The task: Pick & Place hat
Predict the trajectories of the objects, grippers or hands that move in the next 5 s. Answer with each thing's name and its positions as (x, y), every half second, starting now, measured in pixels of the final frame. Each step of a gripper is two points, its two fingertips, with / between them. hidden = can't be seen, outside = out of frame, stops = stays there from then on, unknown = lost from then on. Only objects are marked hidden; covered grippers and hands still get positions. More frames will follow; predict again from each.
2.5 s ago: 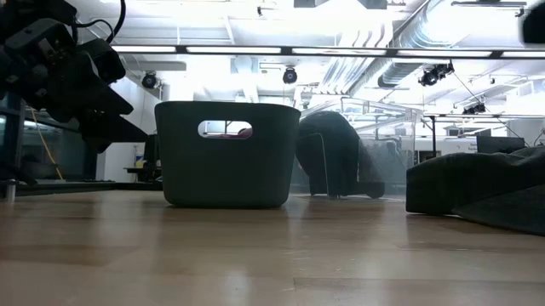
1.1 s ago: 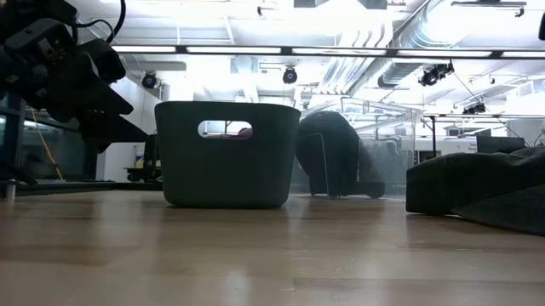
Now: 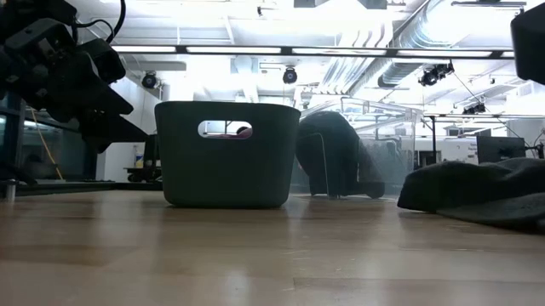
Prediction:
dark gray baseball cap: (497, 192) (484, 177) (438, 127) (389, 107) (340, 97) (305, 37) (306, 12) (321, 41) (350, 82) (347, 89) (353, 112)
robot's right gripper: outside outside (460, 18)/(459, 19) outside outside outside outside outside (353, 27)/(353, 27) (355, 45)/(355, 45) (342, 59)/(342, 59)

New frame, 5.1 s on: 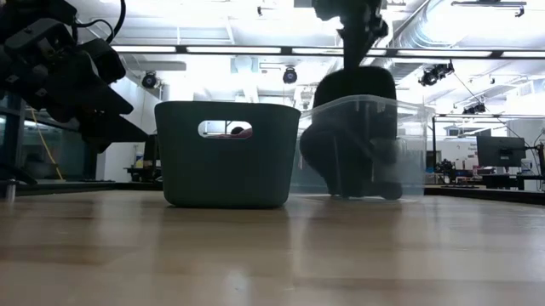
dark gray baseball cap: (355, 119) (356, 144) (354, 146) (350, 151) (346, 153) (347, 149) (347, 148) (347, 148) (347, 149) (346, 154) (346, 153)
robot's right gripper: (348, 70)/(348, 71) (347, 104)/(347, 104) (342, 108)/(342, 108) (332, 121)/(332, 121) (320, 122)/(321, 123) (320, 121)/(327, 124) (317, 99)/(325, 105) (335, 86)/(335, 87) (333, 110)/(333, 110) (334, 124)/(334, 124) (329, 100)/(329, 100)

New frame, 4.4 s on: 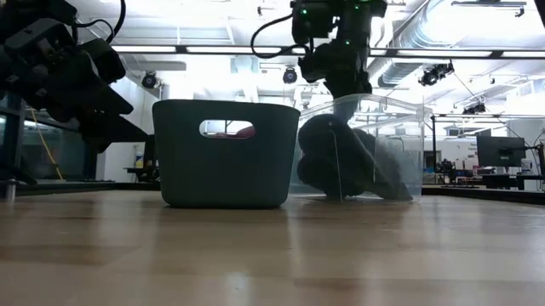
robot's left gripper: (144, 134)/(131, 109) (144, 134)/(131, 109) (144, 134)/(131, 109) (144, 134)/(131, 109) (144, 135)/(131, 110) (143, 95)/(127, 63) (148, 65)/(133, 32) (149, 47)/(137, 15) stops
robot's right gripper: (336, 127)/(336, 127) (329, 107)/(329, 107) (339, 46)/(339, 46) (374, 11)/(374, 11) (389, 46)/(389, 46) (387, 55)/(387, 55) (390, 50)/(390, 50) (401, 59)/(401, 59) (401, 58)/(401, 58) (399, 83)/(399, 83) (399, 81)/(399, 81)

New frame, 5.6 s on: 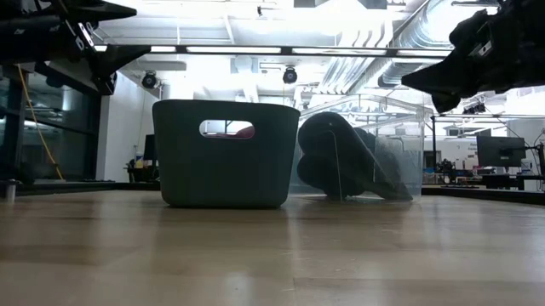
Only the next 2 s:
robot's left gripper: (148, 46)/(135, 13) (148, 46)/(135, 13) (148, 51)/(136, 19) (147, 71)/(137, 42) (146, 78)/(137, 49)
robot's right gripper: (400, 76)/(400, 76) (409, 53)/(409, 53) (413, 45)/(413, 45) stops

